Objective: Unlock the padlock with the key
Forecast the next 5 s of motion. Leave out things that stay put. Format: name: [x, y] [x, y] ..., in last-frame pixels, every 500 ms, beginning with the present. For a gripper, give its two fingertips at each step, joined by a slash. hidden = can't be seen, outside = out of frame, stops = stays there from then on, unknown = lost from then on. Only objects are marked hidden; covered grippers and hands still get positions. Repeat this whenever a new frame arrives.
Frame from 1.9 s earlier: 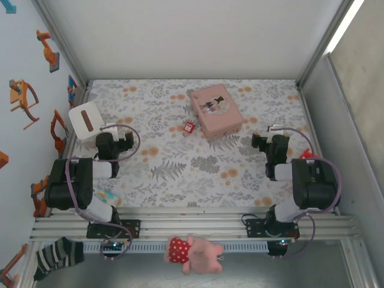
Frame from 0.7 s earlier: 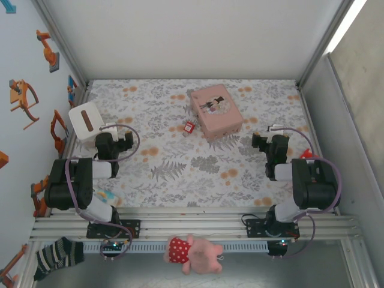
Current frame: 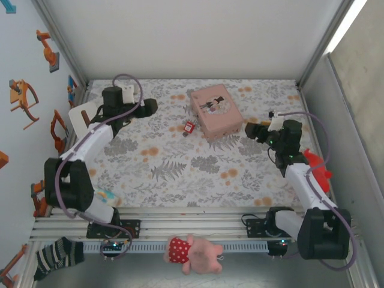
pink tin box: [217, 112] [217, 112] [217, 112] [216, 111] [214, 108] [214, 108] [214, 108] [214, 108] [214, 108] [219, 105] [223, 101]
red padlock: [190, 127] [190, 127] [190, 127] [190, 127] [195, 125] [196, 125] [195, 125] [195, 125] [196, 125] [200, 124] [204, 123]
small silver key: [185, 134] [185, 134] [185, 134] [185, 134] hidden hidden [194, 133] [194, 133] [194, 133] [197, 132] [200, 130]
robot's left gripper: [139, 105]/[155, 104] [173, 117]/[184, 115] [183, 119]/[192, 118] [189, 120]/[197, 119] [198, 133]/[205, 133] [201, 139]/[208, 140] [178, 129]/[187, 130] [165, 130]/[175, 131] [163, 132]/[174, 132] [161, 132]/[172, 132] [163, 136]/[175, 137]
robot's right gripper: [247, 123]/[260, 123] [234, 131]/[242, 136] [229, 126]/[236, 134] [230, 118]/[236, 126] [229, 112]/[236, 120] [228, 113]/[237, 119] [230, 110]/[239, 113] [195, 124]/[202, 123] [199, 124]/[199, 124] [206, 124]/[206, 124] [225, 126]/[226, 126]

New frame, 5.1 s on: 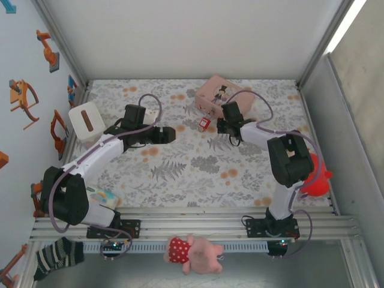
pink tin box: [224, 101] [224, 101] [224, 101] [224, 101] [224, 101] [225, 101] [222, 102] [219, 103] [215, 104] [214, 102] [214, 99]
red padlock: [205, 122] [205, 122] [205, 122] [205, 122] [205, 122] hidden hidden hidden [202, 130] [200, 127] [198, 125]
robot's left gripper: [163, 136]/[175, 136] [161, 141]/[174, 142] [161, 145]/[174, 145] [162, 145]/[174, 147] [162, 146]/[174, 147] [159, 146]/[172, 148] [158, 147]/[171, 147] [160, 145]/[172, 147] [168, 145]/[179, 147] [175, 144]/[186, 145] [176, 142]/[186, 142]
robot's right gripper: [222, 125]/[224, 125] [210, 129]/[226, 130] [208, 128]/[222, 129] [206, 127]/[216, 132] [204, 123]/[212, 127] [201, 118]/[208, 122] [202, 117]/[204, 118] [203, 124]/[206, 126] [200, 126]/[203, 127] [199, 123]/[201, 125] [198, 121]/[200, 123]

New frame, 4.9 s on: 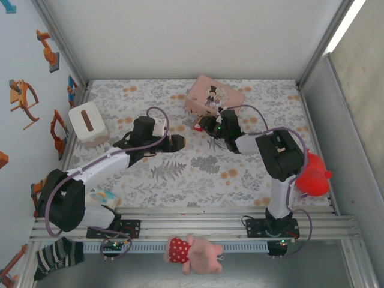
pink tin box: [214, 100] [213, 99] [211, 101] [210, 109] [211, 114] [210, 115] [209, 115] stops
red padlock: [199, 125] [198, 125] [198, 128] [201, 136] [204, 141] [204, 144] [203, 143] [202, 140] [202, 138] stops
small silver key: [196, 133] [195, 133] [195, 136] [199, 144] [202, 150] [203, 152] [202, 152] [200, 148] [201, 145] [205, 144] [208, 143]
robot's left gripper: [176, 142]/[185, 143] [178, 140]/[187, 139] [175, 143]/[185, 142] [172, 143]/[182, 142] [170, 144]/[181, 143] [174, 143]/[184, 138] [187, 138]/[193, 133] [192, 145]/[196, 140] [199, 144]/[201, 140] [202, 141]/[203, 139] [203, 141]/[204, 139]
robot's right gripper: [198, 121]/[200, 123] [197, 121]/[199, 123] [197, 123]/[199, 125] [199, 132]/[201, 134] [202, 136]/[204, 138] [202, 139]/[204, 140] [201, 139]/[203, 141] [200, 135]/[202, 136] [200, 132]/[202, 134] [200, 130]/[202, 132] [198, 128]/[203, 136]

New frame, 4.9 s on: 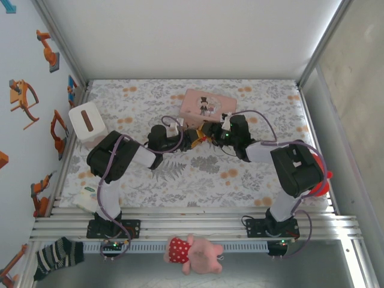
robot's left gripper: [203, 140]/[204, 137] [203, 145]/[204, 143] [202, 145]/[204, 143] [205, 147]/[207, 145] [206, 147]/[208, 145] [207, 148]/[208, 146] [207, 146]/[209, 144] stops
robot's right gripper: [199, 128]/[203, 133] [209, 128]/[216, 131] [217, 148]/[221, 145] [207, 161]/[210, 153] [205, 155]/[207, 151] [205, 152]/[207, 148] [205, 150]/[206, 147] [207, 148]/[207, 148] stops

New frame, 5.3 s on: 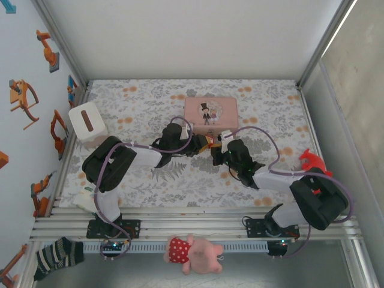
red padlock: [209, 141] [211, 144] [211, 143] [211, 143] [210, 142] [215, 145] [217, 145] stops
small silver key: [213, 146] [215, 149] hidden hidden hidden hidden hidden hidden [221, 149] stops
robot's left gripper: [210, 146]/[211, 144] [212, 149]/[213, 147] [212, 149]/[213, 147] [212, 149]/[213, 147] [210, 148]/[212, 146] [216, 152]/[218, 150] [219, 152]/[221, 151] [219, 151]/[221, 149] stops
robot's right gripper: [212, 147]/[212, 147] [214, 150]/[222, 145] [210, 159]/[216, 152] [208, 156]/[214, 148] [207, 152]/[211, 147] [209, 159]/[215, 153] [214, 156]/[217, 153] [216, 153]/[216, 153] stops

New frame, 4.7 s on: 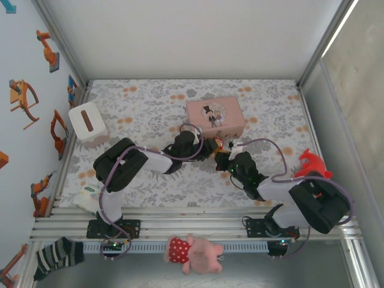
red padlock: [219, 143] [220, 143] [219, 142] [221, 142] [226, 140] [229, 140] [228, 141] [227, 143] [226, 145] stops
small silver key: [222, 149] [223, 149] [223, 149] [224, 148] [230, 145] [233, 145] [232, 146] [231, 148] [230, 150] stops
robot's left gripper: [220, 149]/[221, 147] [220, 148]/[222, 146] [220, 147]/[222, 146] [222, 148]/[223, 146] [226, 147]/[226, 147] [219, 144]/[224, 141] [212, 146]/[221, 141] [214, 152]/[224, 145] [221, 148]/[227, 142] [224, 147]/[229, 144] [227, 147]/[229, 145]
robot's right gripper: [217, 151]/[217, 151] [218, 150]/[219, 150] [219, 149]/[219, 149] [221, 149]/[221, 149] [229, 145]/[230, 145] [233, 145]/[233, 145] [231, 146]/[231, 146] [228, 149]/[228, 149] [225, 151]/[226, 151] [226, 152]/[226, 152] [226, 154]/[226, 154]

